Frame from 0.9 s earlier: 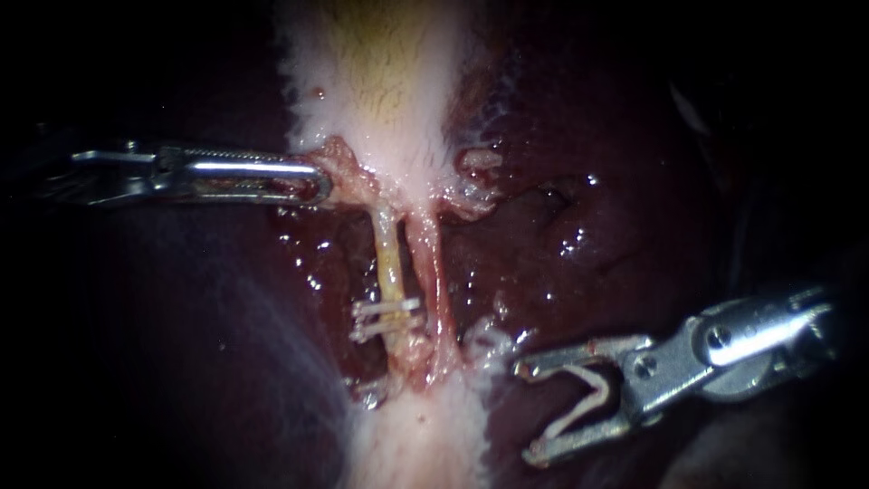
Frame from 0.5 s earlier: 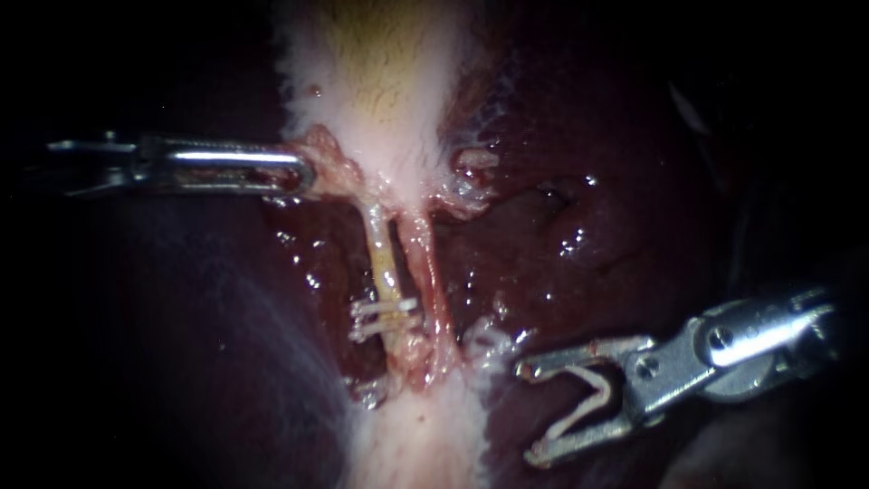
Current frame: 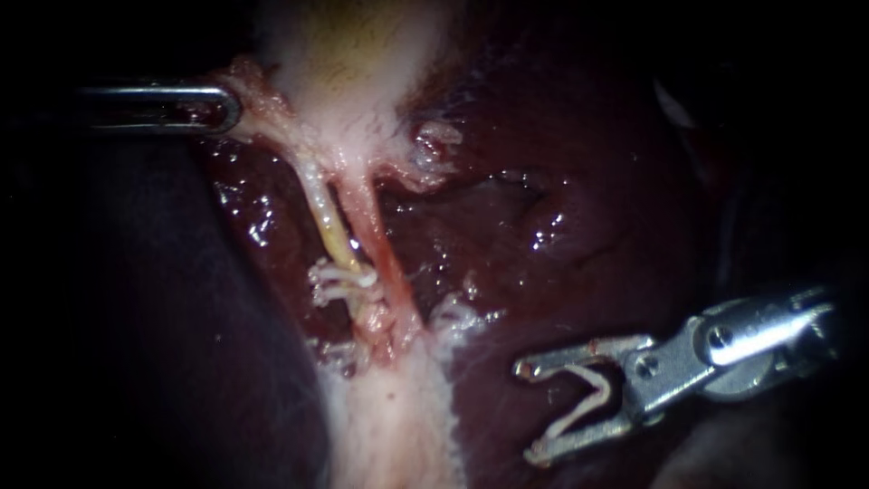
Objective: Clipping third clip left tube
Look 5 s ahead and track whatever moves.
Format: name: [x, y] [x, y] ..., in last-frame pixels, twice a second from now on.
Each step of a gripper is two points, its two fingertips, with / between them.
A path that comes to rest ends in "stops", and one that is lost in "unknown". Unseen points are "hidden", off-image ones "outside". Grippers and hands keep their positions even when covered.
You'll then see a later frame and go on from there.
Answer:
white surgical clip: [582, 398] [504, 354] [457, 305] [422, 275] [395, 257] [370, 241] [347, 228] [329, 226] [314, 224] [307, 232] [312, 246]
yellowish duct: [335, 238] [347, 250] [349, 253] [348, 253] [347, 253] [346, 253] [344, 253] [339, 253] [334, 254] [331, 253] [335, 259]
pale gallbladder: [352, 71] [355, 80] [356, 82] stops
left gripper: [240, 105]/[236, 118] [255, 129]/[251, 143] [258, 134]/[254, 148] [259, 137]/[255, 150] [260, 139]/[256, 152] [261, 142]/[257, 155] stops
right gripper: [516, 368]/[530, 458] [445, 323]/[449, 411] [405, 275]/[398, 357] [375, 247]/[365, 326] [353, 229]/[339, 306] [332, 210]/[314, 287] [310, 196]/[290, 271] [286, 200]/[266, 268] [266, 204]/[244, 264] [257, 219]/[242, 253] [258, 243]/[257, 258]

